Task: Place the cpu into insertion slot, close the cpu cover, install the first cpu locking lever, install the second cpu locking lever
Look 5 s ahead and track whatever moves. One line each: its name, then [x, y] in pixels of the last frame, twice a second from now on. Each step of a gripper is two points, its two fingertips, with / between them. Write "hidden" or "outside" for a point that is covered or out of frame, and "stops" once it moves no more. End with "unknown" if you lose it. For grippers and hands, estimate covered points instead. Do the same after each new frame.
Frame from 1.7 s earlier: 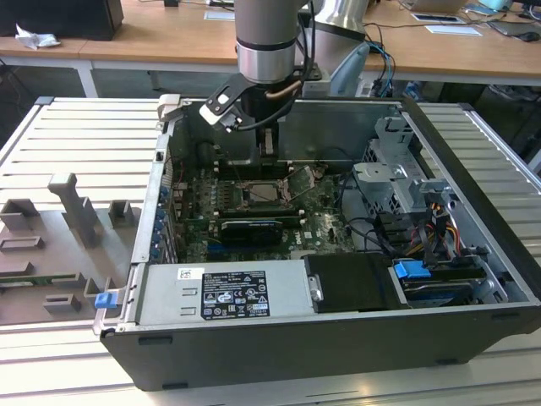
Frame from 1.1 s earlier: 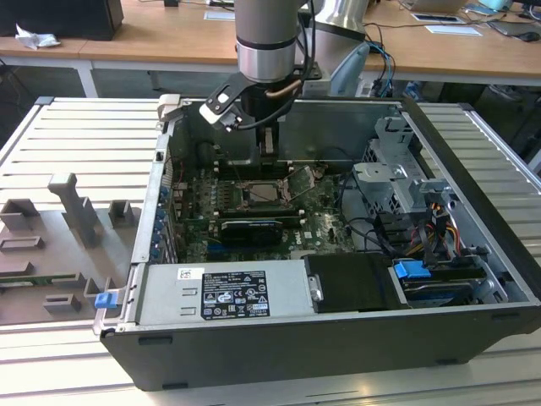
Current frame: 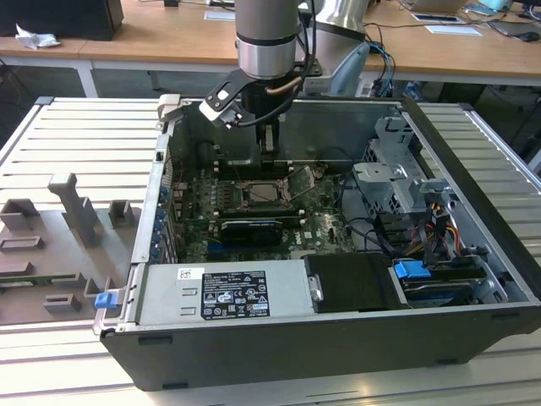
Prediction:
gripper: [268, 173]/[268, 173] [268, 171]/[268, 171] [269, 170]/[269, 169] [281, 170]/[281, 169] [289, 170]/[289, 170] [296, 170]/[296, 170] [297, 171]/[297, 170] [300, 171]/[300, 171] [306, 172]/[306, 172] [308, 172]/[308, 172] [311, 172]/[311, 172]

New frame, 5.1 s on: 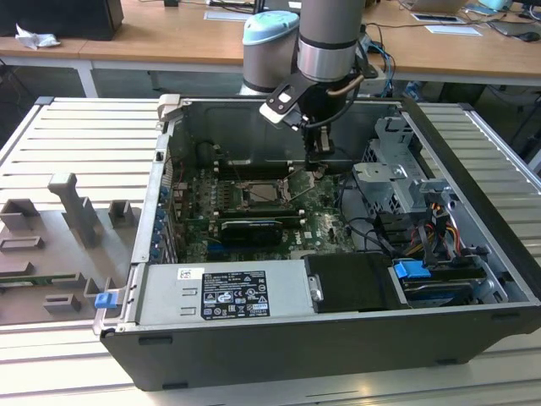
gripper: [312, 173]/[312, 172] [317, 173]/[317, 173] [321, 174]/[321, 174] [324, 175]/[324, 175] [324, 178]/[324, 178] [321, 179]/[321, 179] [319, 179]/[319, 179] [318, 179]/[318, 179] stops

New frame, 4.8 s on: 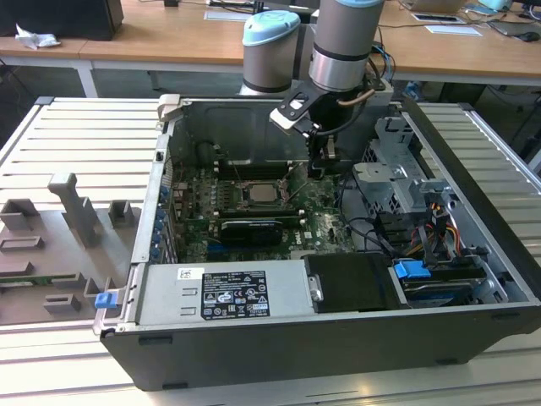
metal CPU socket cover: [295, 181] [292, 180] [289, 180] [286, 179] [282, 178] [273, 185] [264, 194] stops
gripper: [314, 179]/[314, 179] [312, 179]/[312, 179] [306, 179]/[306, 179] [299, 179]/[299, 179] [293, 180]/[293, 179] [287, 181]/[287, 181] [282, 183]/[282, 183] [277, 184]/[277, 184] [268, 184]/[268, 184] stops

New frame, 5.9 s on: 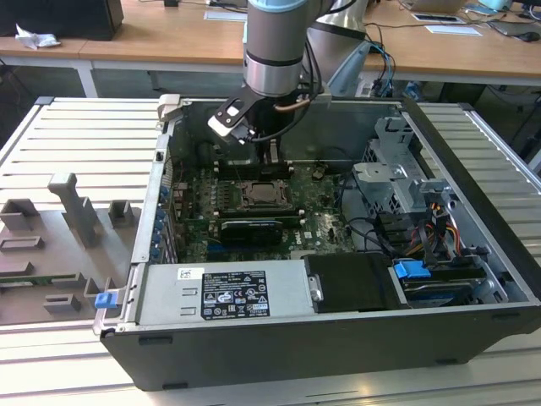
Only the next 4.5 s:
gripper: [265, 183]/[265, 183] [265, 182]/[265, 182] [265, 179]/[265, 179] [265, 175]/[265, 175] stops

